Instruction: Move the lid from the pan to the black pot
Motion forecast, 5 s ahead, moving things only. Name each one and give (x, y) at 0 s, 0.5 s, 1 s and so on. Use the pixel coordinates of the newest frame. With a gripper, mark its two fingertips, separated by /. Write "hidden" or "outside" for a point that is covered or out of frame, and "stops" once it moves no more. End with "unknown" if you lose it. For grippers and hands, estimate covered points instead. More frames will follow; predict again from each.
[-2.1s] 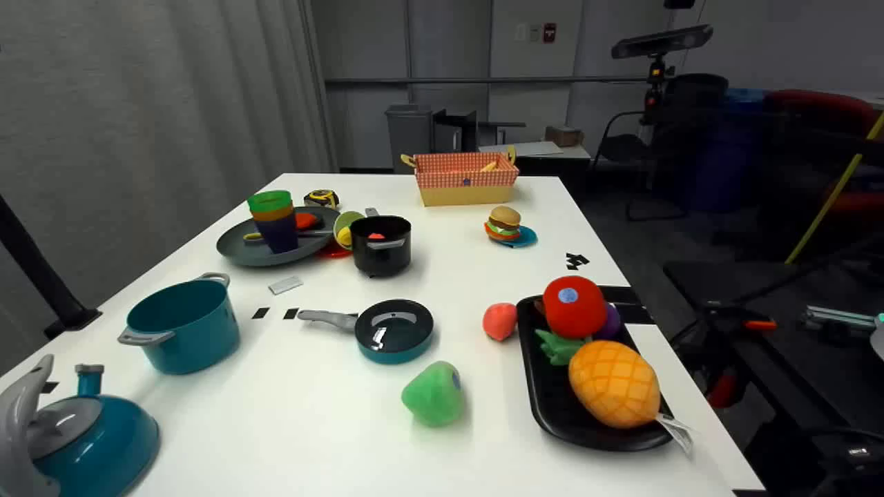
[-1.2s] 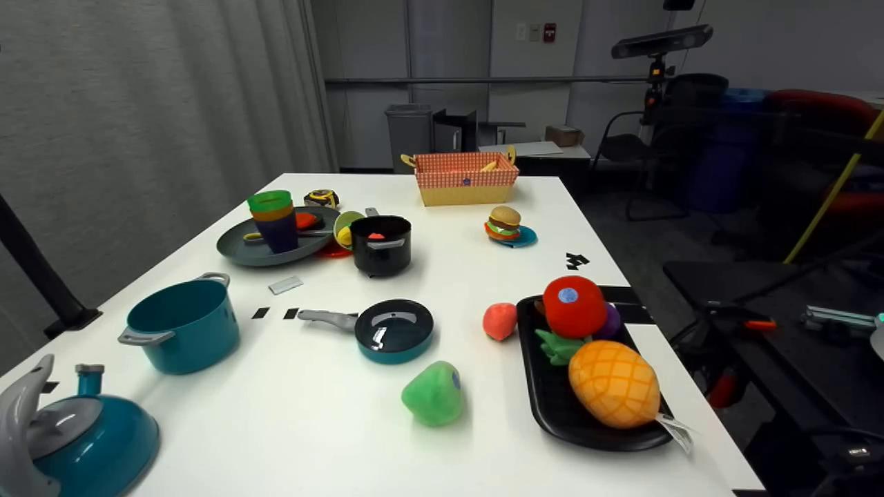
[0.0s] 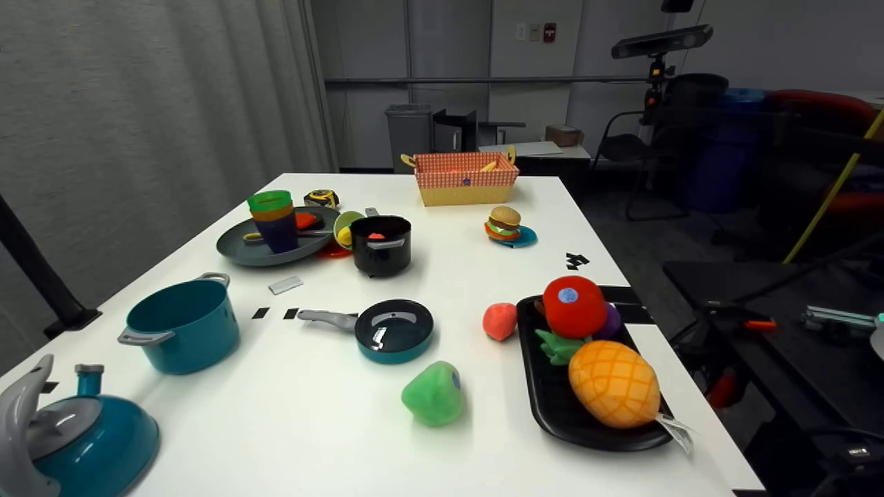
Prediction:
gripper: outside/(671, 8) (639, 1)/(680, 8) (641, 4)/(684, 7) (641, 4)/(684, 7) (641, 4)/(684, 7) (641, 4)/(684, 8) (641, 5)/(683, 9) (639, 8)/(681, 13) outside outside outside

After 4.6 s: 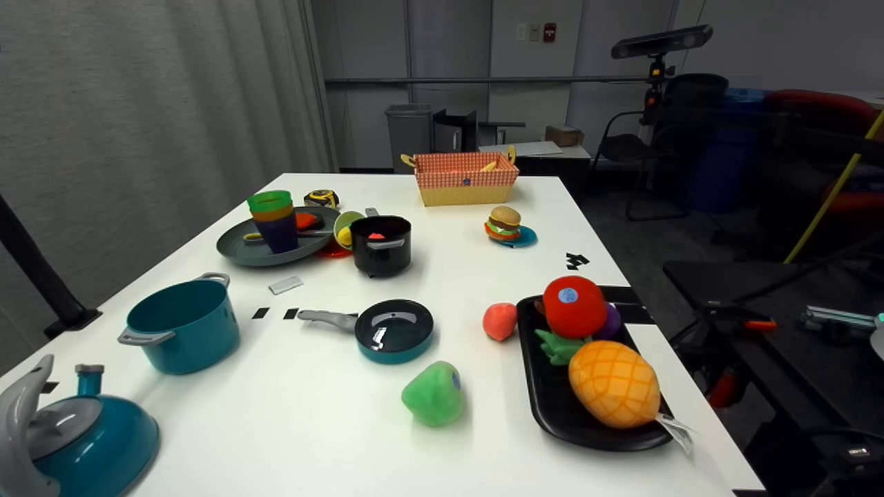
gripper: outside outside (561, 28)/(573, 41) (555, 41)/(563, 56) (539, 83)/(537, 108) (495, 159)/(487, 190) (460, 186)/(456, 218) (458, 188)/(453, 220) (440, 210)/(435, 244) (417, 237)/(418, 271) (398, 261)/(403, 297)

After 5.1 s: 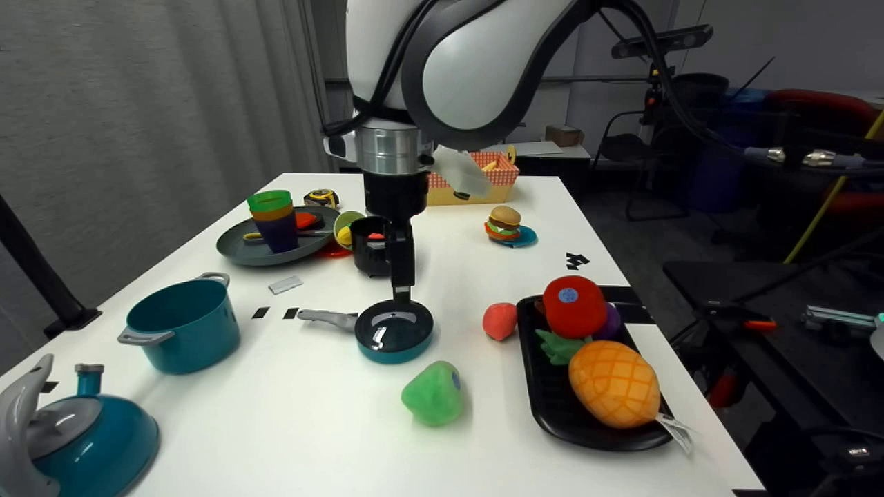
glass lid with black knob: (394, 326) (394, 326) (394, 326) (394, 326) (392, 325) (391, 323) (382, 298) (380, 261) (380, 225) (386, 205) (387, 214)
gripper: (397, 265)/(402, 301) (392, 280)/(398, 317) (392, 288)/(398, 326) (392, 294)/(398, 332) (391, 307)/(394, 330) (389, 314)/(389, 320) (381, 294)/(381, 300) (372, 248)/(371, 253) (382, 215)/(379, 219) (389, 198)/(385, 201) (390, 207)/(385, 210)

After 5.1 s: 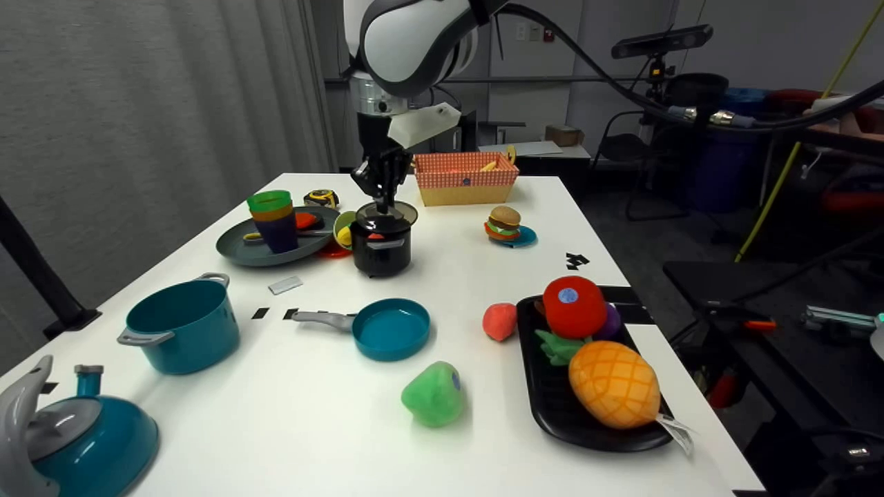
gripper: (389, 209)/(385, 212) (383, 217)/(378, 220) (382, 213)/(365, 223) (382, 199)/(349, 217) (363, 186)/(327, 203) (332, 181)/(292, 201) (327, 174)/(289, 196) (362, 147)/(330, 168) (384, 131)/(361, 155) (387, 123)/(367, 150) (391, 124)/(370, 151)

